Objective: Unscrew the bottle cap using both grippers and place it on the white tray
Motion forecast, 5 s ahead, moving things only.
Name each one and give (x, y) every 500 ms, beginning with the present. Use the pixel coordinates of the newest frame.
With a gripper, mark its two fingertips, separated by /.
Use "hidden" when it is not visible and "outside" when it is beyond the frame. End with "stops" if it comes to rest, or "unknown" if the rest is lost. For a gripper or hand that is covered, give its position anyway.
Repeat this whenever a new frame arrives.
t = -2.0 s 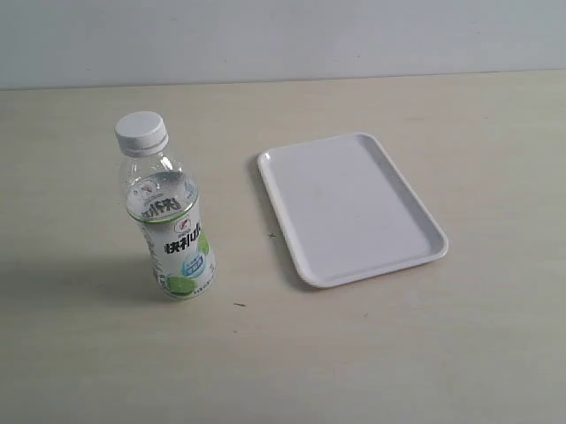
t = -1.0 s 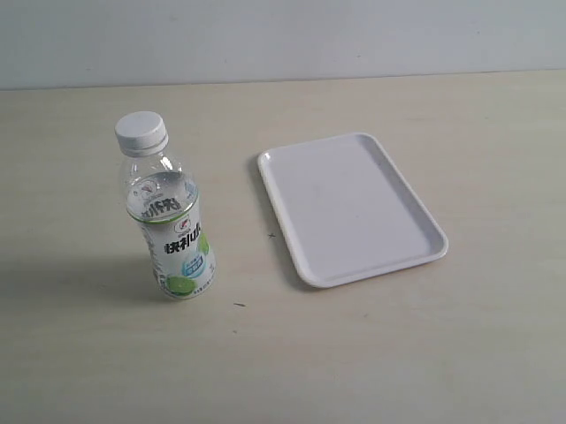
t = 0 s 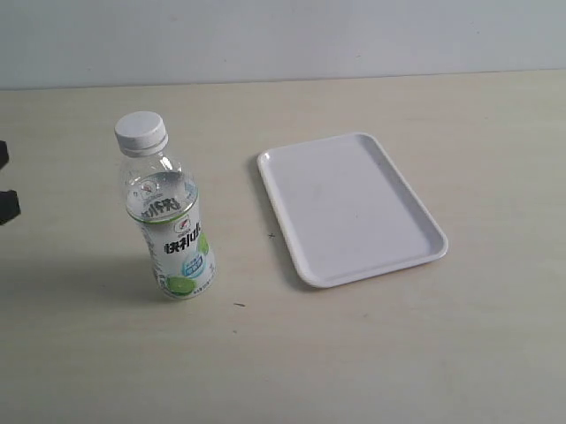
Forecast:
robot's left gripper: (10, 148)/(11, 148) (46, 165)/(46, 166) (85, 213)/(85, 213) (90, 236)/(95, 243) (103, 234)/(130, 270) (112, 218)/(152, 261) (130, 228)/(163, 271) (163, 225)/(189, 281) (176, 213)/(203, 269) (183, 226)/(207, 279) (187, 231)/(206, 274)

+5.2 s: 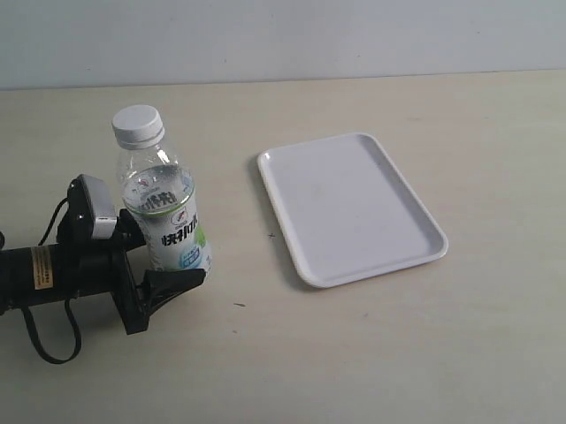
white bottle cap: (137, 125) (141, 127) (141, 129) (142, 130) (142, 130) (141, 121) (138, 110) (149, 113) (167, 128) stops
clear plastic bottle with label: (165, 213) (168, 216) (169, 217) (170, 218) (171, 218) (169, 211) (166, 202) (173, 204) (187, 216) stops
robot's left gripper: (187, 231)/(206, 274) (191, 233)/(208, 278) (192, 235)/(208, 281) (193, 235)/(208, 281) (193, 235)/(209, 282) (193, 235)/(209, 282) (192, 235)/(208, 281) (184, 224)/(203, 267) (206, 235)/(222, 282) stops
robot's right gripper: outside outside outside outside outside outside (364, 82)/(396, 65) (282, 83)/(318, 61) (261, 82)/(303, 56) (188, 100)/(233, 68) (170, 113)/(219, 85)

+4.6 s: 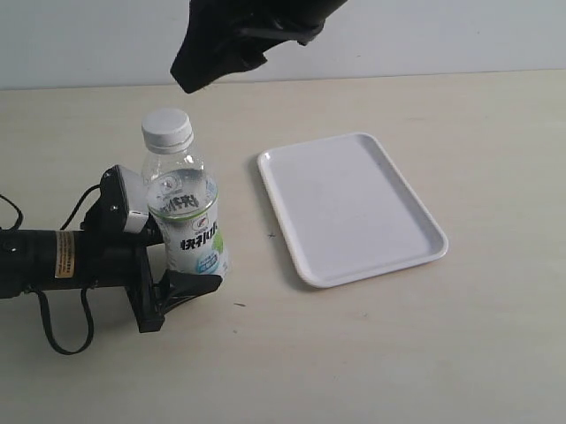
robot's right gripper: (181, 85)/(231, 57) (164, 109)/(214, 83) (146, 134)/(196, 98) (152, 141)/(195, 110) (162, 143)/(185, 111) (176, 153)/(167, 111) (184, 156)/(171, 101) (180, 144)/(181, 88) (129, 91)/(193, 59) (143, 127)/(204, 97) (133, 137)/(192, 105)

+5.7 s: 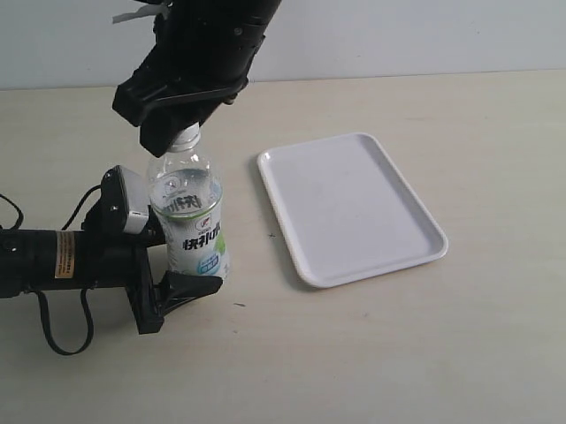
robot's right gripper: (152, 151)/(186, 126) (156, 157)/(181, 126) (140, 135)/(180, 103) (155, 138)/(191, 110) (168, 147)/(185, 113) (184, 154)/(169, 112) (189, 153)/(176, 107) (110, 65)/(173, 43) (132, 119)/(196, 96) (123, 128)/(189, 106) (127, 149)/(189, 126)

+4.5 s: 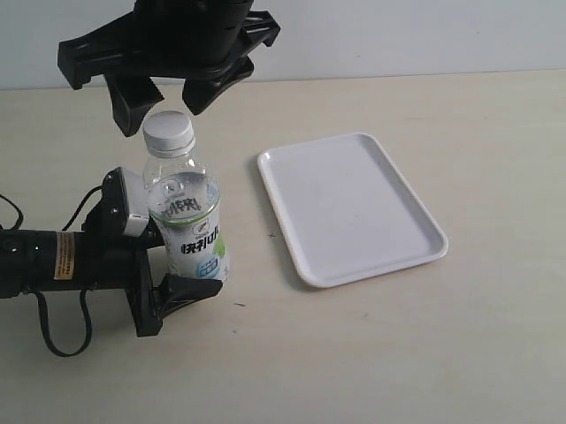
white bottle cap: (168, 131) (169, 131) (169, 131) (171, 131) (171, 136) (188, 132) (197, 128) (184, 129) (171, 132) stops
robot's right gripper: (123, 128)/(189, 106) (127, 149)/(189, 126) (127, 140)/(190, 116) (142, 144)/(187, 123) (165, 164)/(174, 122) (185, 165)/(169, 122) (199, 159)/(179, 116) (200, 166)/(176, 107) (183, 152)/(192, 85) (139, 116)/(212, 88) (121, 130)/(193, 105)

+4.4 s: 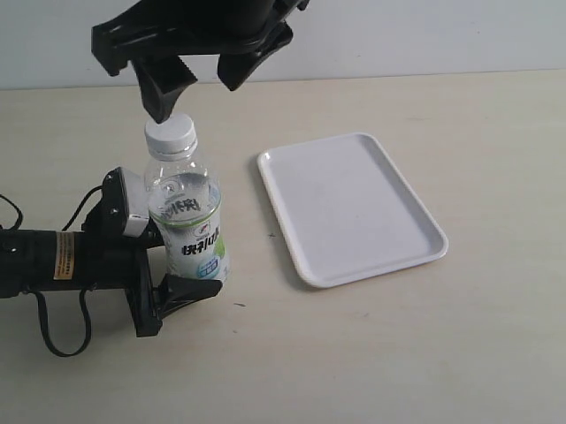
white bottle cap: (171, 133) (170, 133) (170, 133) (170, 132) (170, 132) (172, 132) (175, 123) (176, 105) (177, 87) (216, 102) (280, 140)
robot's right gripper: (154, 113)/(224, 81) (122, 131)/(195, 107) (126, 128)/(197, 103) (132, 127)/(201, 100) (132, 139)/(197, 114) (141, 149)/(203, 123) (149, 145)/(195, 126) (165, 156)/(181, 117) (180, 160)/(172, 117) outside (336, 161)/(358, 146)

